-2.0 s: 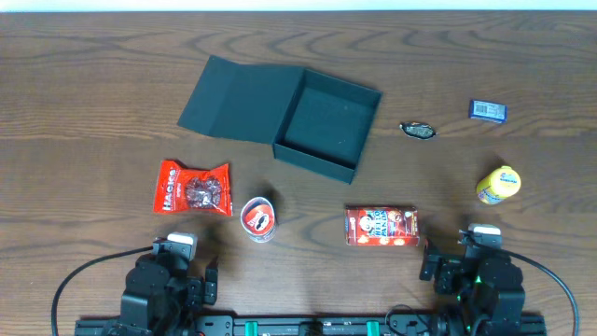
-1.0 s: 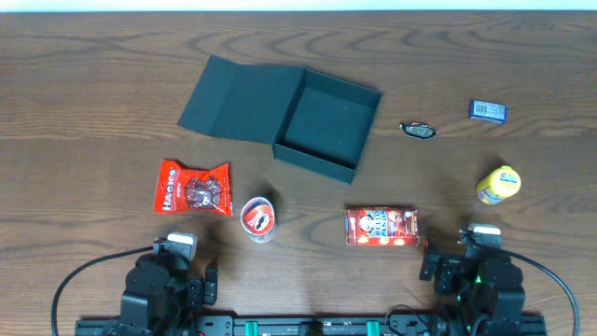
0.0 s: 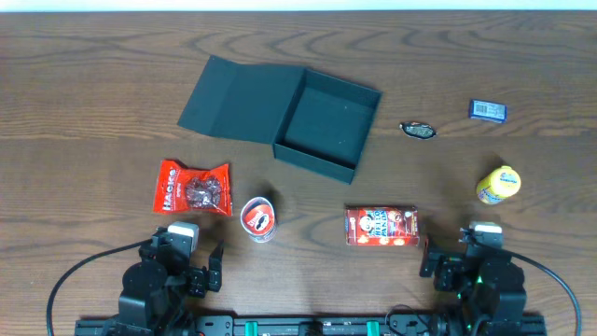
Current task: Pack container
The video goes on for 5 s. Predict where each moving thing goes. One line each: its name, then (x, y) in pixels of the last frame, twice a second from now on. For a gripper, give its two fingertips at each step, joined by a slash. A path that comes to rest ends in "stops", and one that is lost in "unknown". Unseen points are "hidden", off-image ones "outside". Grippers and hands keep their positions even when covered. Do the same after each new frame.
robot's left gripper: (175, 234)/(221, 244) (175, 230)/(220, 238) (170, 181)/(222, 187) (224, 146)/(268, 151) (210, 143)/(256, 129) (204, 147)/(250, 137) (200, 158)/(244, 151) (199, 162)/(242, 158) (201, 168)/(242, 165) (203, 164)/(243, 161) (205, 157)/(245, 153)
robot's right gripper: (429, 237)/(479, 241) (420, 217)/(463, 224) (431, 184)/(480, 194) (420, 147)/(470, 156) (434, 115)/(489, 125) (401, 83)/(448, 88) (376, 37)/(422, 39) (365, 55)/(406, 56) (368, 52)/(410, 53) (369, 69)/(409, 68) (370, 88)/(411, 86)

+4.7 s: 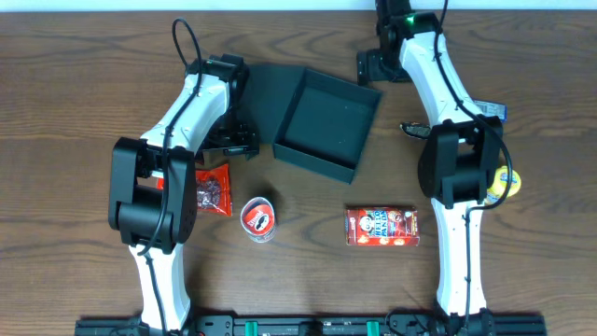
dark green box with lid: (283, 117) (292, 118) (301, 120) (307, 119) (311, 113) stops
robot's left gripper: (203, 162)/(244, 158) (204, 152)/(244, 147) (211, 139)/(250, 133) (220, 127)/(257, 119) (227, 121)/(264, 111) (216, 112)/(256, 104) (169, 121)/(222, 110) (146, 214)/(196, 189) (182, 232)/(211, 188) (208, 214)/(208, 167) (196, 205)/(200, 164)
robot's right gripper: (368, 79)/(409, 77) (373, 97)/(414, 94) (364, 121)/(405, 121) (360, 124)/(401, 126) (360, 124)/(400, 127) (366, 107)/(408, 109) (391, 82)/(448, 79) (419, 157)/(485, 152) (442, 216)/(504, 217) (441, 210)/(500, 220) (438, 212)/(495, 223)

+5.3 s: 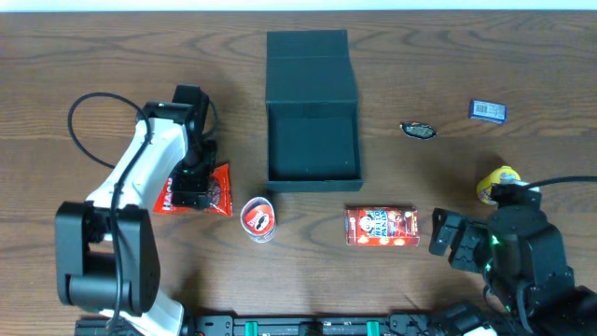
red Hacks candy bag: (193, 189) (193, 190) (192, 192) (190, 191) (188, 168) (250, 122) (314, 123) (335, 132) (331, 139) (330, 144) (330, 148)
robot's left gripper: (199, 207)/(204, 168) (198, 219)/(205, 182) (199, 214)/(204, 184) (201, 200)/(202, 196) (189, 183)/(193, 179) (233, 127)/(239, 125) (311, 137)/(316, 137) (328, 148)/(333, 148) (324, 149)/(329, 148) (320, 151)/(340, 147) (298, 138)/(337, 132)
robot's right gripper: (437, 212)/(493, 224) (436, 210)/(493, 222) (436, 204)/(492, 217) (438, 203)/(495, 216) (444, 200)/(501, 215) stops

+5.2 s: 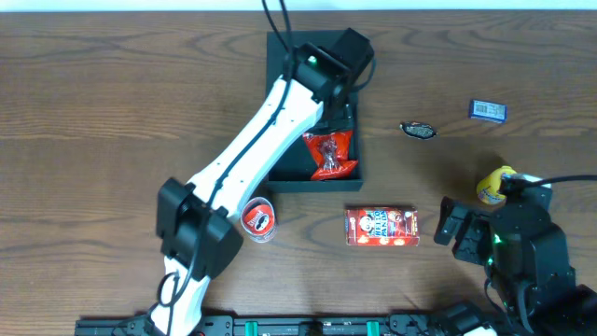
robot's left gripper: (287, 128)/(330, 123) (233, 132)/(288, 127) (189, 194)/(249, 186) (190, 266)/(243, 256) (230, 248)/(279, 244) (233, 250)/(277, 252) (235, 228)/(279, 228) (241, 219)/(284, 220) (239, 215)/(281, 215) (243, 214)/(280, 214) (246, 214)/(278, 214)

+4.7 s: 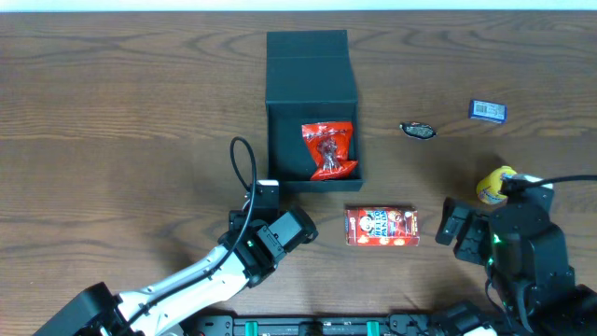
small Pringles can: hidden hidden hidden hidden hidden (273, 198) (282, 184) (291, 172) (288, 162) (285, 168) (282, 170)
robot's left gripper: (244, 214)/(279, 214) (247, 213)/(277, 214) (248, 213)/(276, 214) (248, 215)/(274, 215) (240, 223)/(266, 224) (245, 189)/(274, 191) (269, 170)/(294, 174) (281, 163)/(301, 166) (277, 153)/(297, 156) (270, 154)/(289, 156) (272, 168)/(293, 171)

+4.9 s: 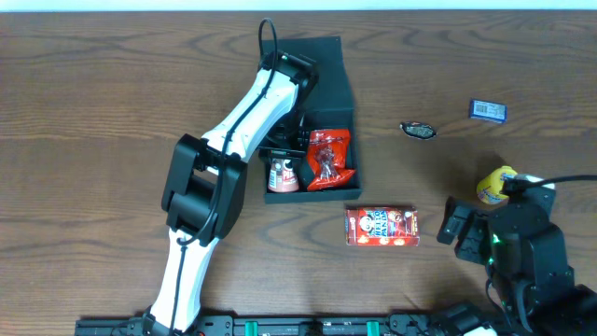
small Pringles can: (283, 172) (282, 162) (281, 154) (281, 154) (281, 154) (281, 154) (280, 155) (278, 161) (277, 168) stops
robot's left gripper: (274, 168)/(292, 170) (260, 166)/(301, 173) (270, 128)/(313, 135) (250, 95)/(292, 106) (244, 106)/(283, 119) (245, 105)/(284, 118) (243, 107)/(282, 121) (237, 116)/(276, 132) (234, 125)/(272, 142) (234, 130)/(273, 147) (217, 105)/(266, 118)

